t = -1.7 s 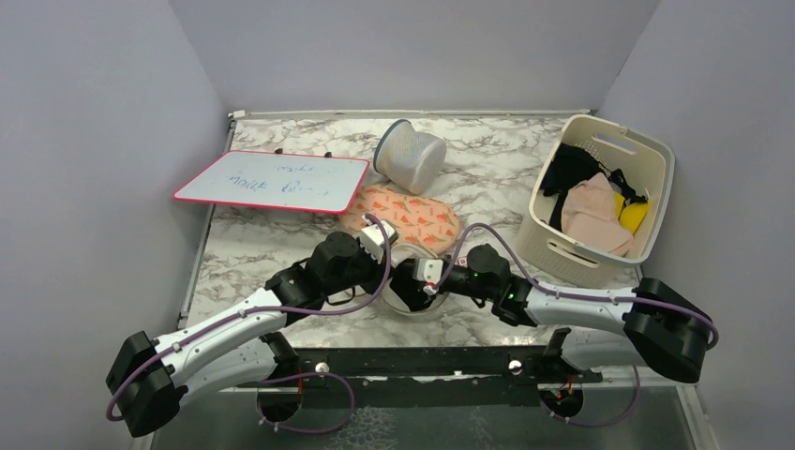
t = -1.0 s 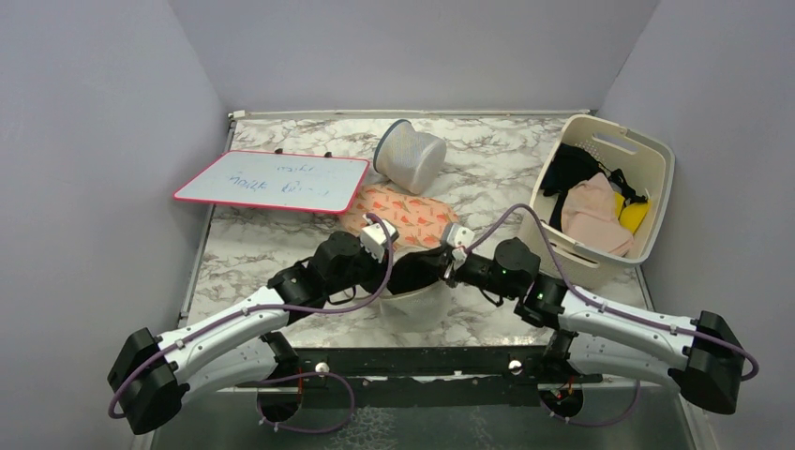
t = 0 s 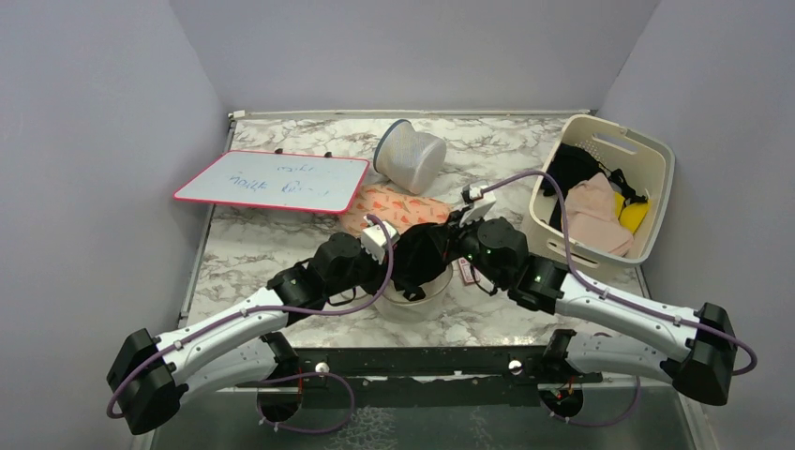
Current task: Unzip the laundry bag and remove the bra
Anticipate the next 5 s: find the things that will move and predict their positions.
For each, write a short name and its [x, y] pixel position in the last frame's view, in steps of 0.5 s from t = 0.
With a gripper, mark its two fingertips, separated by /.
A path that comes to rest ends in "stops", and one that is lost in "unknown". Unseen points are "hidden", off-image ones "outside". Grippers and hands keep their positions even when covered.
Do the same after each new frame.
black bra: [420, 257] [428, 228] [436, 224] [465, 208] [497, 173] [563, 162] [572, 202] [569, 214] stops
cream round mesh laundry bag: [414, 283] [412, 284] [408, 286] [407, 286] [407, 286] [407, 286] [408, 284] [404, 284] [389, 287] [377, 289] [377, 290]
robot's left gripper: [394, 269]/[396, 270] [393, 266]/[395, 268] [388, 261]/[395, 267] [374, 249]/[398, 268] [363, 241]/[392, 260] [367, 249]/[396, 269] [386, 278]/[389, 280] [393, 265]/[394, 267] [378, 261]/[380, 263] [364, 264]/[372, 267] [355, 266]/[379, 275]
robot's right gripper: [428, 227]/[430, 226] [442, 195]/[444, 194] [450, 202]/[452, 202] [477, 186]/[479, 186] [512, 150]/[514, 150] [598, 129]/[601, 130] [618, 147]/[620, 148] [607, 156]/[609, 157] [609, 167]/[611, 168] [608, 180]/[617, 184] [557, 148]/[606, 154]

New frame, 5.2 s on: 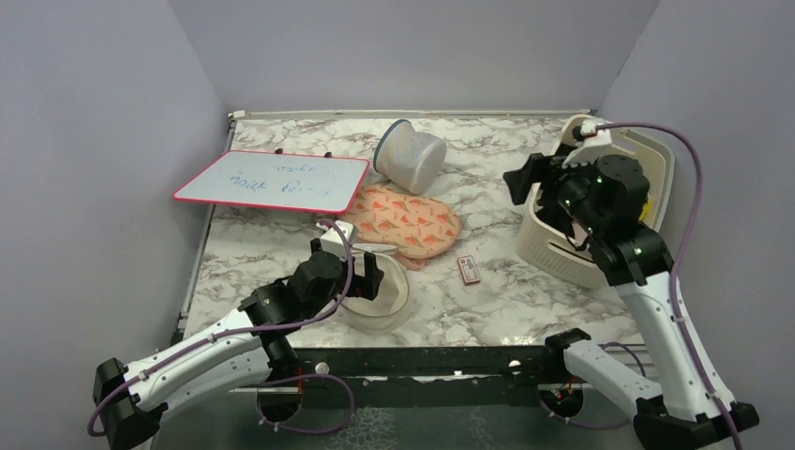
cream round mesh laundry bag: [376, 291] [376, 292] [373, 292] [385, 301] [396, 302] [395, 301] [394, 299] [384, 296] [370, 292] [372, 287] [375, 284]
robot's left gripper: [348, 261]/[382, 271] [347, 241]/[385, 256] [349, 237]/[387, 251] [345, 241]/[384, 253] [349, 276]/[386, 281] [330, 287]/[360, 276] [344, 287]/[351, 282] [343, 274]/[344, 273] [328, 253]/[329, 253] [338, 244]/[339, 245] [351, 235]/[352, 237]
robot's right gripper: [506, 173]/[546, 168] [440, 242]/[464, 233] [396, 308]/[422, 301] [424, 301]/[442, 297] [439, 265]/[461, 258] [441, 262]/[463, 254] [440, 271]/[462, 263] [436, 279]/[458, 271] [402, 300]/[428, 293] [399, 288]/[429, 286] [394, 289]/[422, 290]

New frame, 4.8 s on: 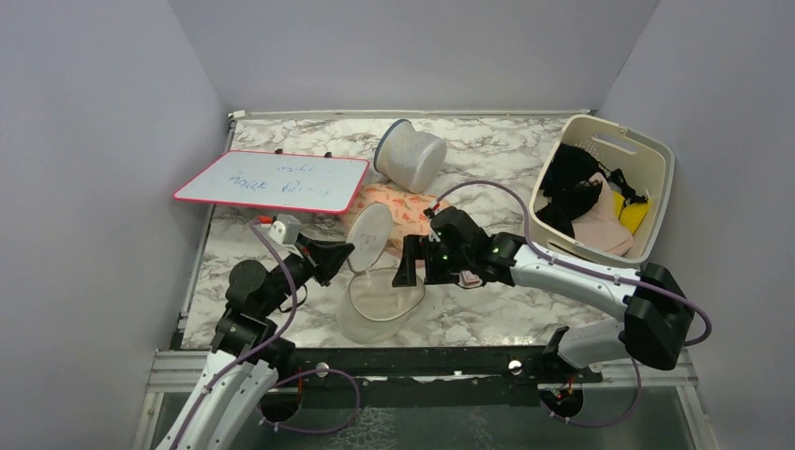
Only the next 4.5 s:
cream round mesh laundry bag: [376, 283] [374, 284] [371, 286] [377, 288] [382, 291] [383, 295] [374, 295] [350, 288] [316, 278] [316, 276]
robot's left gripper: [352, 242]/[353, 243] [359, 243]/[360, 245] [362, 259]/[363, 261] [370, 276]/[370, 278] [374, 278]/[376, 291] [355, 248]/[374, 293] [338, 182]/[376, 210] [292, 193]/[335, 211] [283, 194]/[327, 208] [290, 192]/[334, 204]
robot's right gripper: [394, 284]/[424, 282] [398, 298]/[419, 300] [407, 290]/[408, 290] [417, 263]/[427, 262] [435, 253]/[462, 247] [414, 277]/[437, 267] [383, 328]/[403, 317] [338, 315]/[360, 304] [286, 310]/[309, 295] [352, 283]/[382, 263]

